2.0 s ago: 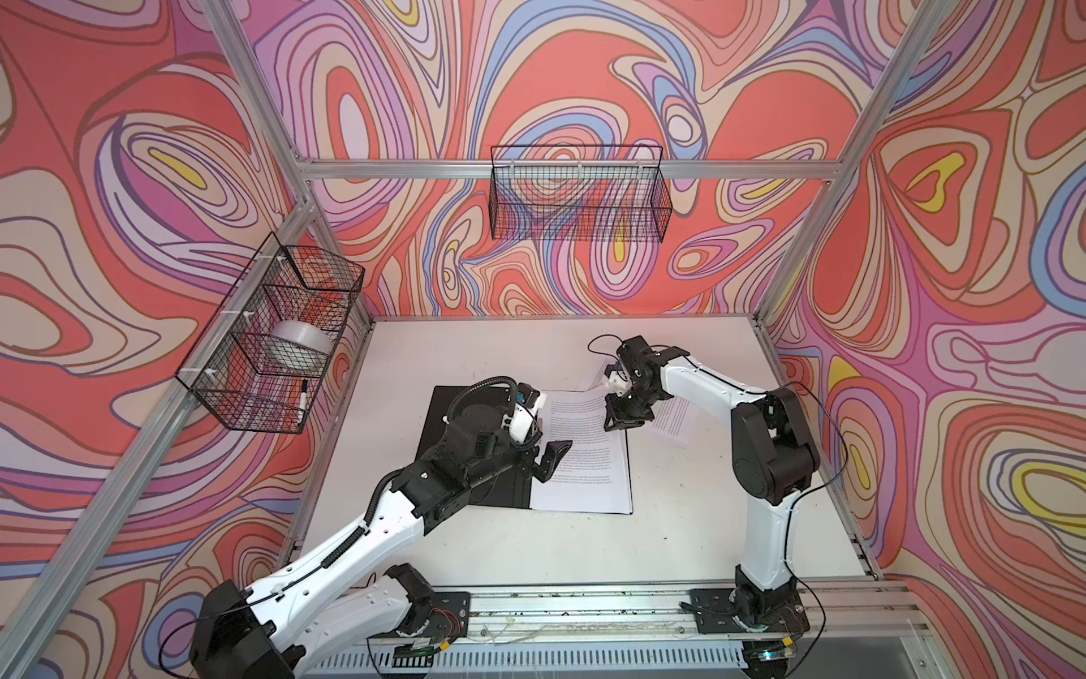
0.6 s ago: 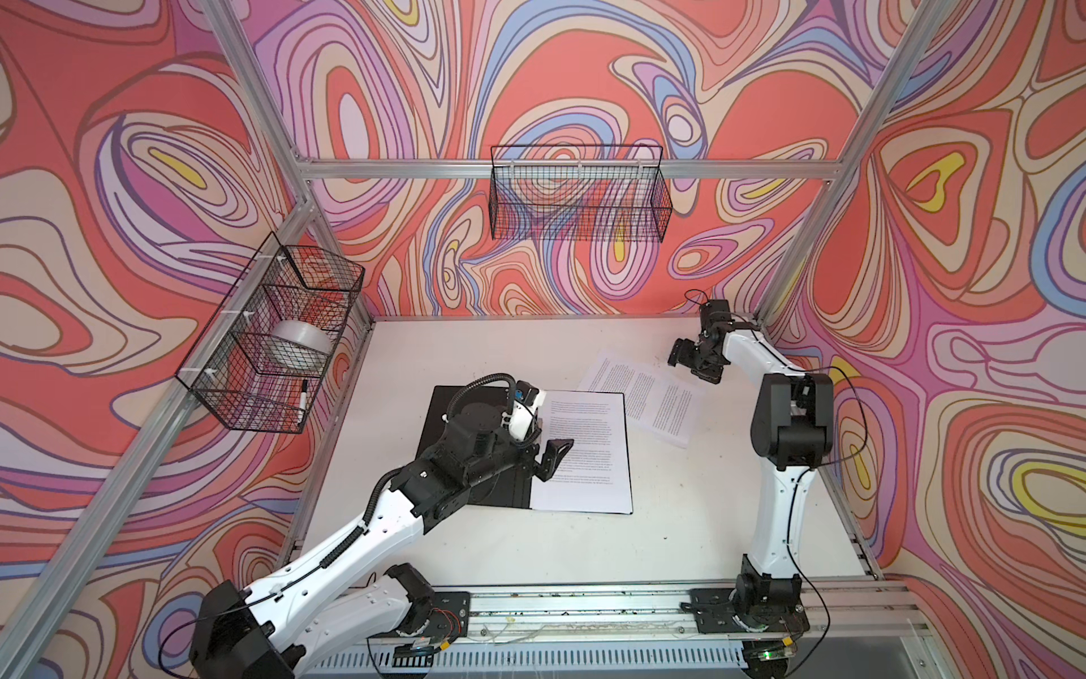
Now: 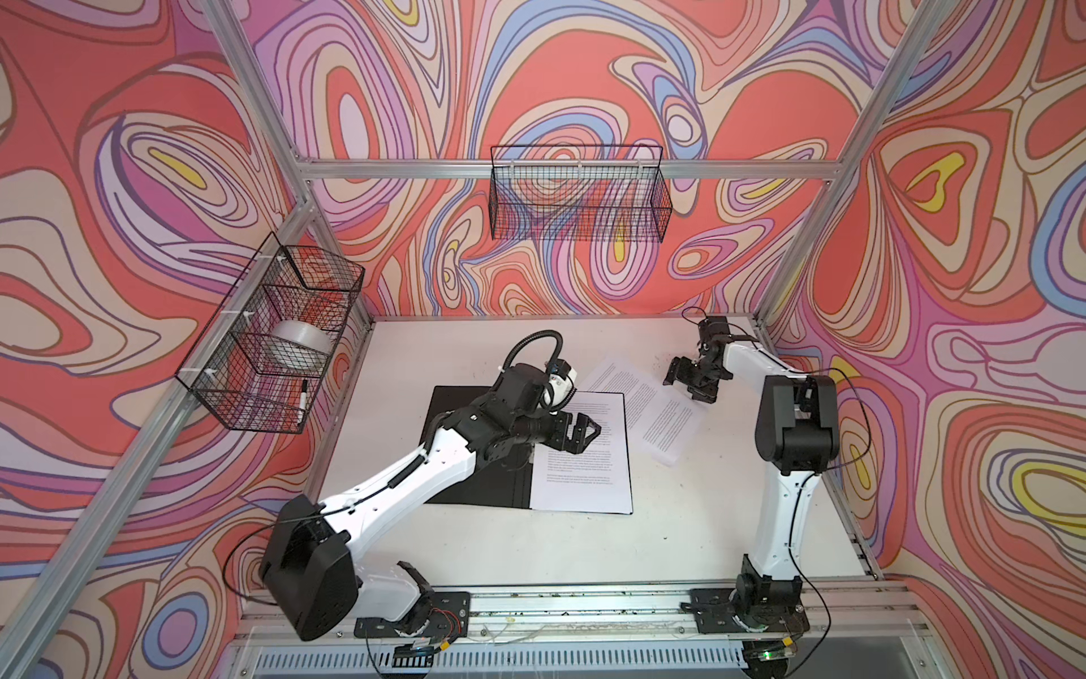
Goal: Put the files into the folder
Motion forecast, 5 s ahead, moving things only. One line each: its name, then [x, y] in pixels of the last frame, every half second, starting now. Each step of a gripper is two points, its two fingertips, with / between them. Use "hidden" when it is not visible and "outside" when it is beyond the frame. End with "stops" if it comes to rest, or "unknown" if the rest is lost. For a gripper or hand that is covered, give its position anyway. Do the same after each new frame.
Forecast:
printed paper sheet: [650, 409] [657, 431] [652, 435] [652, 435] [651, 435] [649, 433] [645, 428] [650, 433] [657, 440] stops
robot's left gripper: [564, 418]/[599, 430] [619, 450]/[650, 459] [646, 468]/[676, 473] [648, 471]/[678, 476] [641, 477]/[670, 484] stops
robot's right gripper: [665, 383]/[692, 397] [675, 427]/[699, 451] [692, 412]/[711, 438] [690, 419]/[710, 443] [673, 404]/[695, 423] [655, 402]/[677, 419] [658, 414]/[677, 437] [670, 439]/[686, 468] [689, 436]/[711, 467] [686, 457]/[708, 488] [673, 430]/[689, 461]

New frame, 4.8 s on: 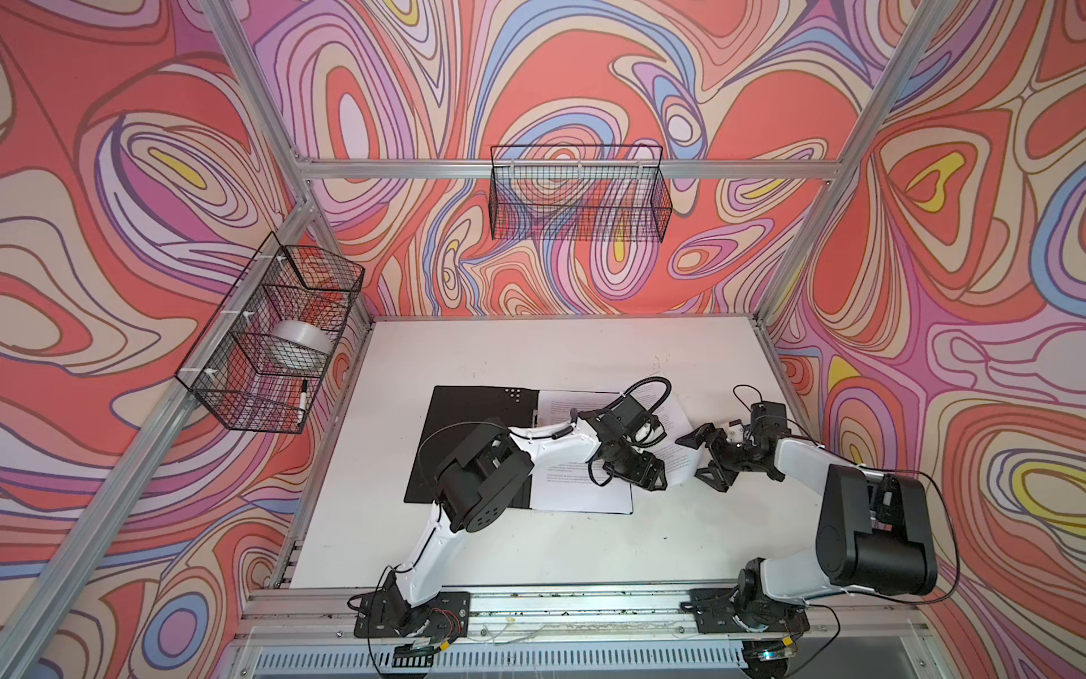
printed paper sheet: [658, 440] [660, 442] [660, 443] [658, 440] [670, 412] [675, 383] [615, 382] [593, 417] [592, 441] [585, 442] [579, 444]
robot's left gripper: [638, 479]/[665, 489] [638, 479]/[664, 490] [638, 479]/[664, 490] [634, 476]/[662, 485] [634, 409]/[671, 420] [521, 415]/[562, 435] [503, 424]/[545, 445] stops
robot's right gripper: [676, 442]/[693, 473] [668, 402]/[683, 428] [660, 402]/[668, 414] [663, 413]/[664, 413] [692, 388]/[692, 389] [670, 368]/[671, 368] [604, 359]/[605, 360] [616, 389]/[616, 390] [618, 424]/[618, 425] [609, 424]/[609, 424] [606, 427]/[606, 427]

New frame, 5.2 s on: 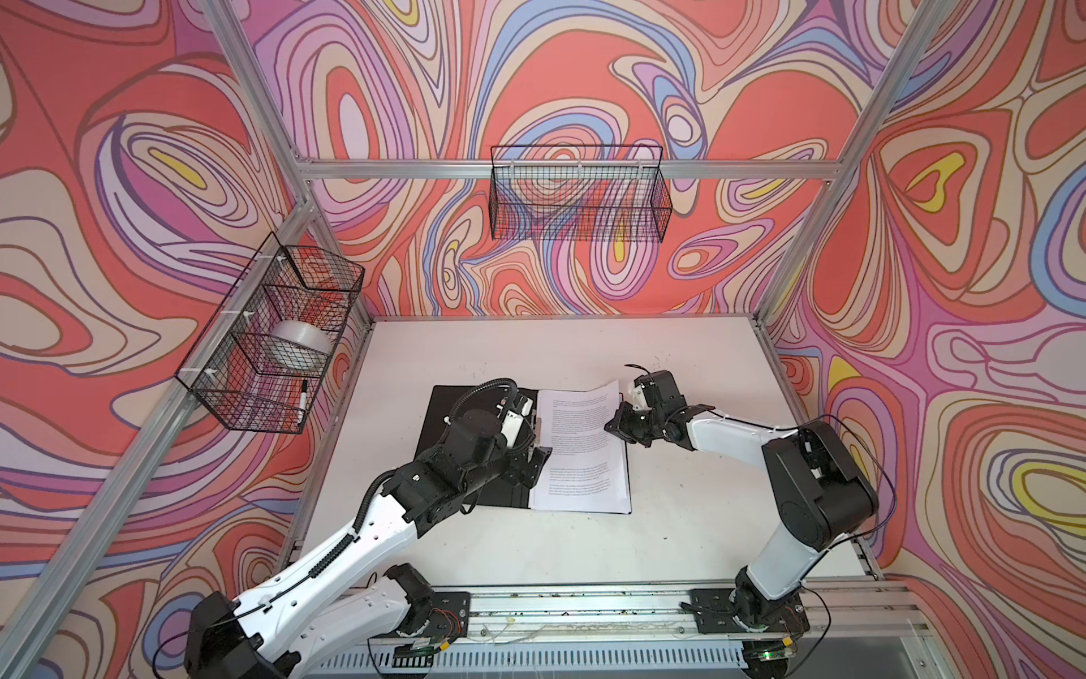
black folder: [523, 448] [523, 448] [523, 448] [523, 448] [523, 448] [523, 448] [523, 448] [529, 448] [540, 448] [557, 450] [558, 451]
printed paper sheet: [577, 445] [575, 446] [575, 448] [575, 450] [579, 452] [579, 452] [579, 452] [585, 451] [597, 450] [618, 448] [619, 448]
robot's left gripper: [509, 427]/[549, 449] [510, 427]/[550, 450] [510, 428]/[551, 451] [511, 428]/[551, 451] [511, 429]/[551, 452] [504, 426]/[542, 442] [508, 449]/[509, 449] [524, 450]/[525, 450] [541, 450]/[542, 450] [564, 452]/[565, 452] [553, 442]/[554, 442]
robot's right gripper: [605, 427]/[605, 427] [604, 429]/[604, 429] [603, 431]/[603, 431] [602, 432]/[602, 432] [598, 431]/[611, 439] [605, 419]/[634, 433] [615, 418]/[645, 435] [611, 423]/[640, 441] [616, 407]/[641, 425] [634, 398]/[659, 418] [632, 395]/[643, 400]

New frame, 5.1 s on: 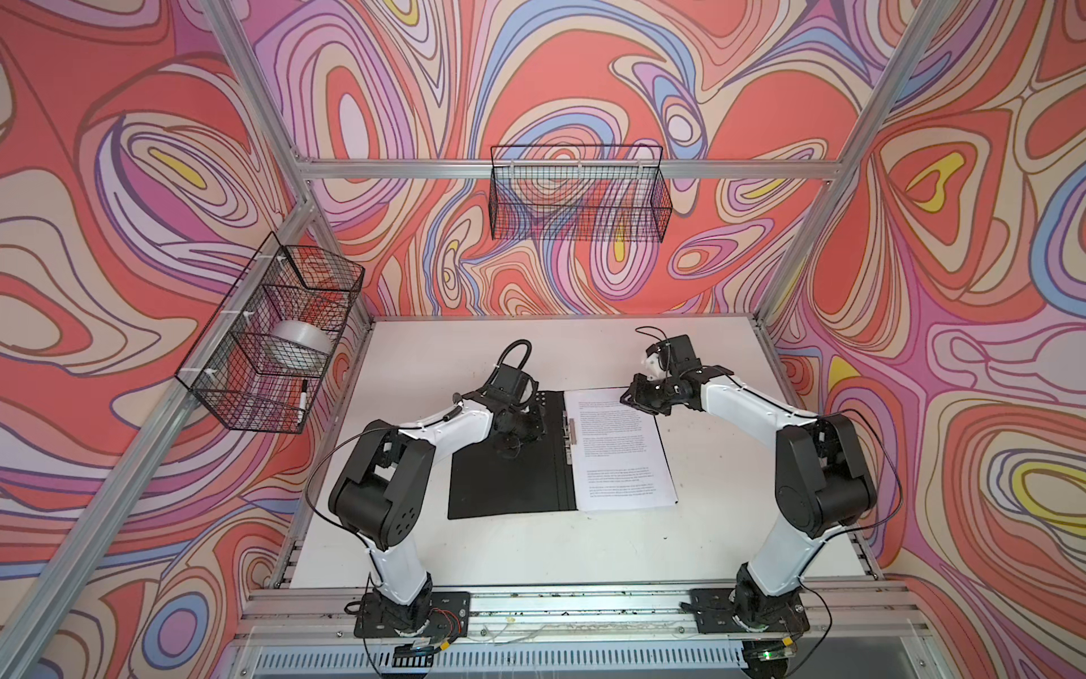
robot's left gripper: [547, 436]/[548, 435] [554, 422]/[556, 421] [561, 417]/[563, 417] [567, 414]/[568, 413] [567, 422]/[568, 421] [570, 431]/[570, 430] [571, 433]/[572, 433] [556, 392]/[565, 387] [489, 426]/[526, 417] [493, 481]/[526, 467] [494, 495]/[523, 477]
robot's right gripper: [621, 400]/[626, 402] [594, 425]/[595, 425] [593, 433]/[593, 433] [592, 432]/[592, 432] [590, 431]/[591, 432] [588, 431]/[589, 431] [585, 426]/[586, 426] [580, 382]/[612, 392] [618, 388]/[638, 408] [606, 418]/[627, 436] [572, 431]/[581, 441]

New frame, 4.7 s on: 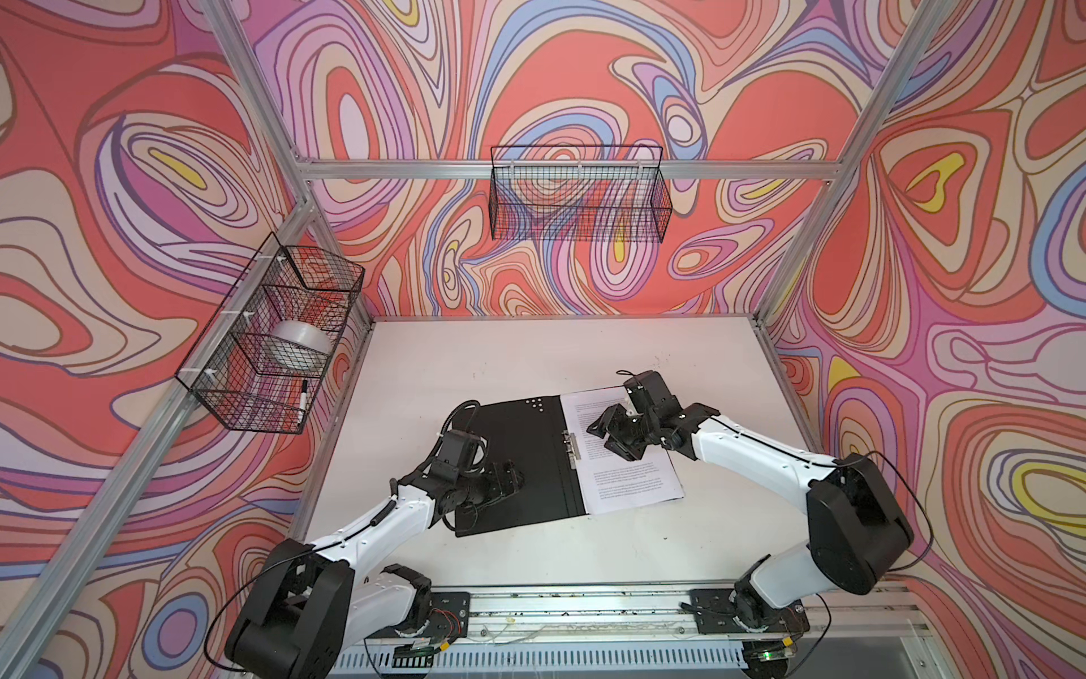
robot's right gripper: [589, 428]/[605, 443] [564, 428]/[571, 438] [563, 433]/[567, 439] [565, 440]/[567, 444] [564, 440]/[568, 444] [567, 438]/[570, 443] [570, 435]/[573, 440] [570, 433]/[573, 437] [567, 431]/[570, 435] [567, 434]/[570, 438] [571, 439]/[573, 441]

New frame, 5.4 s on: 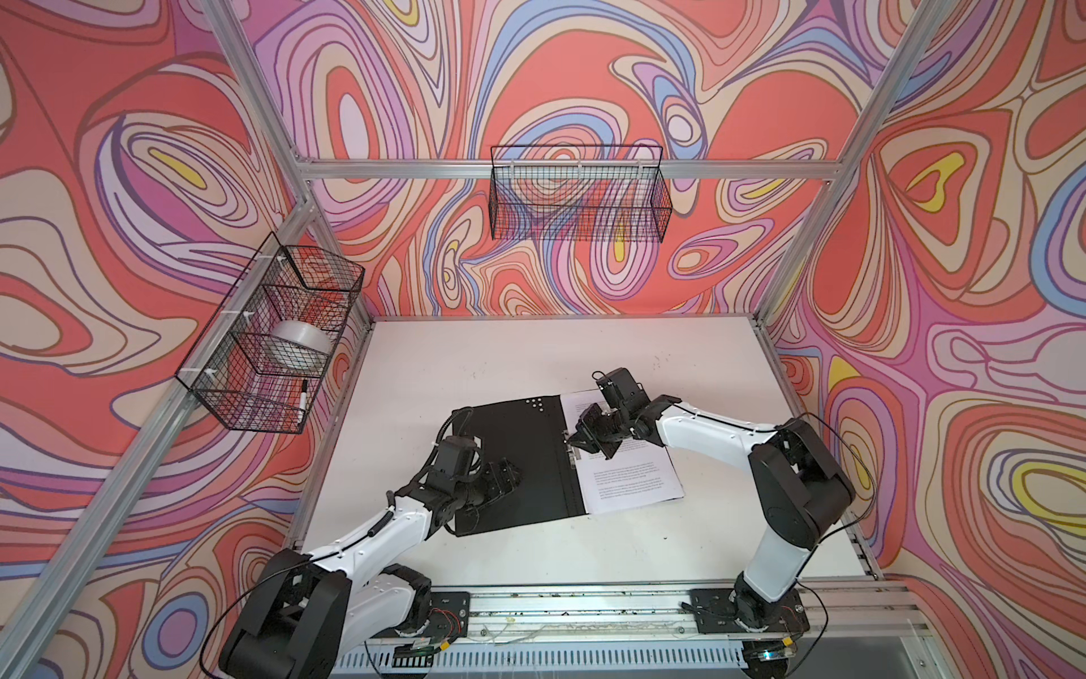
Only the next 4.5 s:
robot's left gripper: [494, 493]/[522, 475] [494, 493]/[522, 475] [494, 493]/[522, 475] [493, 493]/[521, 474] [489, 494]/[517, 475] [485, 495]/[514, 475] [485, 495]/[514, 475] [482, 498]/[513, 478] [454, 464]/[490, 443] [445, 506]/[480, 478]
robot's right gripper: [570, 439]/[572, 442] [569, 441]/[571, 444] [570, 446]/[571, 447] [576, 457]/[576, 458] [579, 464]/[579, 464] [578, 468]/[579, 469] [576, 466]/[576, 467] [573, 463]/[580, 469] [592, 436]/[619, 448] [652, 439]/[682, 464]

